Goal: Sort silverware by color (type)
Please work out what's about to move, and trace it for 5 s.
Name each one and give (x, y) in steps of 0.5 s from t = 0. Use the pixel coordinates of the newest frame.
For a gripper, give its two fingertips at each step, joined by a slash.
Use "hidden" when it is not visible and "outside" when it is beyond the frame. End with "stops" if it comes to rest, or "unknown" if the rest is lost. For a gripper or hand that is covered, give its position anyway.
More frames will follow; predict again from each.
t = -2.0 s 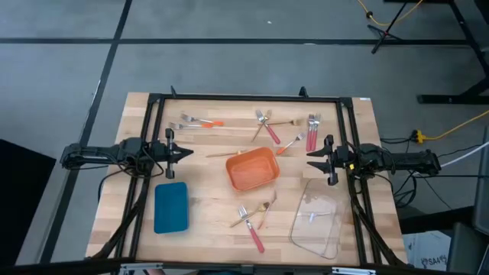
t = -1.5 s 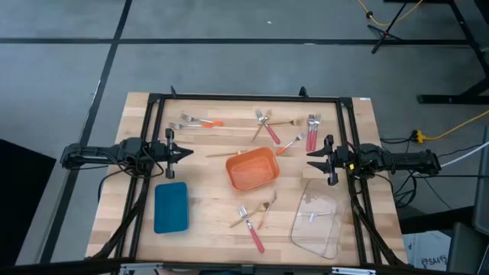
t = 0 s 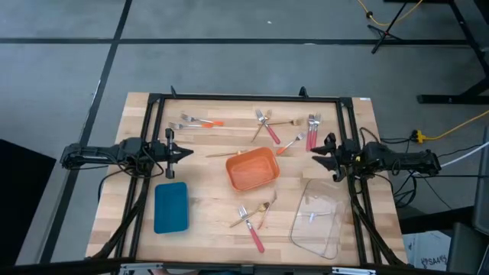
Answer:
robot's right gripper: (312, 156)/(311, 150) (317, 137)/(318, 131) (319, 119)/(324, 115) (323, 106)/(329, 103) (319, 106)/(324, 105) (314, 116)/(319, 115) (310, 124)/(316, 122) (309, 129)/(314, 127) stops

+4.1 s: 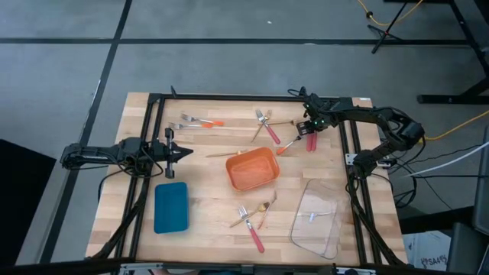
pink-handled fork: (310, 133) (310, 133) (310, 133) (311, 133) (311, 133) (310, 131) (307, 128) (300, 125) (280, 130) (269, 143) (264, 154)
robot's right gripper: (308, 129)/(313, 128) (308, 129)/(313, 128) (307, 130)/(312, 129) (307, 132)/(312, 130) (309, 131)/(309, 131) (309, 130)/(309, 129) (308, 123)/(308, 123) (294, 117)/(294, 117) (274, 125)/(274, 124) (267, 146)/(267, 145) (255, 161)/(255, 160)

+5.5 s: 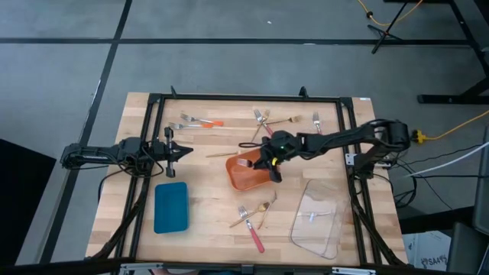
robot's right gripper: (253, 167)/(253, 167) (254, 168)/(254, 168) (254, 168)/(254, 168) (253, 168)/(253, 167) (254, 170)/(254, 169) (254, 171)/(253, 167) (252, 170)/(251, 165) (261, 151)/(260, 145) (293, 123)/(294, 117) (321, 114)/(326, 111) (317, 127)/(322, 125)

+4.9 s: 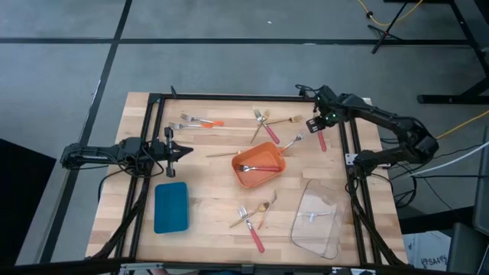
pink-handled fork: (319, 131) (319, 131) (320, 132) (320, 132) (320, 133) (319, 133) (318, 132) (313, 125) (308, 117) (295, 125) (277, 142)
robot's right gripper: (318, 126)/(322, 124) (317, 125)/(321, 123) (317, 131)/(322, 129) (317, 130)/(322, 128) (318, 131)/(322, 129) (316, 132)/(320, 130) (316, 133)/(317, 132) (316, 128)/(317, 128) (312, 113)/(312, 113) (284, 122)/(284, 122) (264, 149)/(264, 149)

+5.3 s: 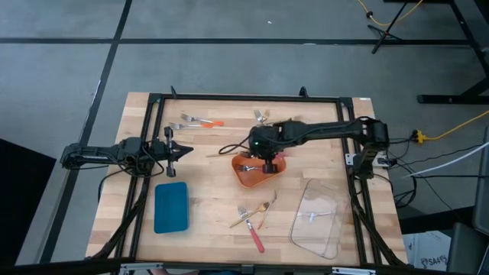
pink-handled fork: (264, 154) (262, 161) (260, 166) stops
robot's left gripper: (193, 149)/(193, 149) (193, 149)/(193, 149) (193, 149)/(193, 149) (194, 149)/(194, 149) (194, 149)/(194, 149) (191, 146)/(191, 146) (182, 135)/(183, 138) (187, 118)/(190, 124) (202, 100)/(206, 105) (202, 102)/(206, 105) (193, 113)/(196, 117)
robot's right gripper: (260, 156)/(260, 156) (255, 164)/(254, 164) (254, 166)/(254, 166) (253, 166)/(253, 166) (254, 168)/(253, 164) (259, 162)/(258, 157) (282, 147)/(282, 142) (293, 133)/(294, 128) stops

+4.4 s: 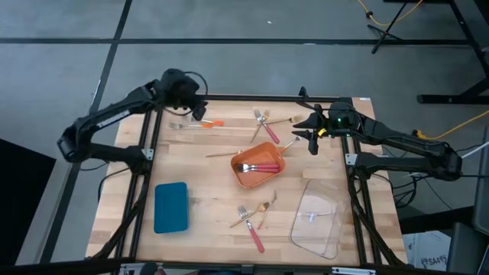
robot's left gripper: (204, 100)/(207, 104) (195, 111)/(198, 115) (192, 118)/(195, 123) (188, 123)/(191, 128) (184, 127)/(186, 131) (185, 126)/(187, 130) (186, 123)/(188, 127) (188, 120)/(190, 125) (187, 123)/(189, 128) (187, 125)/(189, 129) (189, 128)/(189, 129)

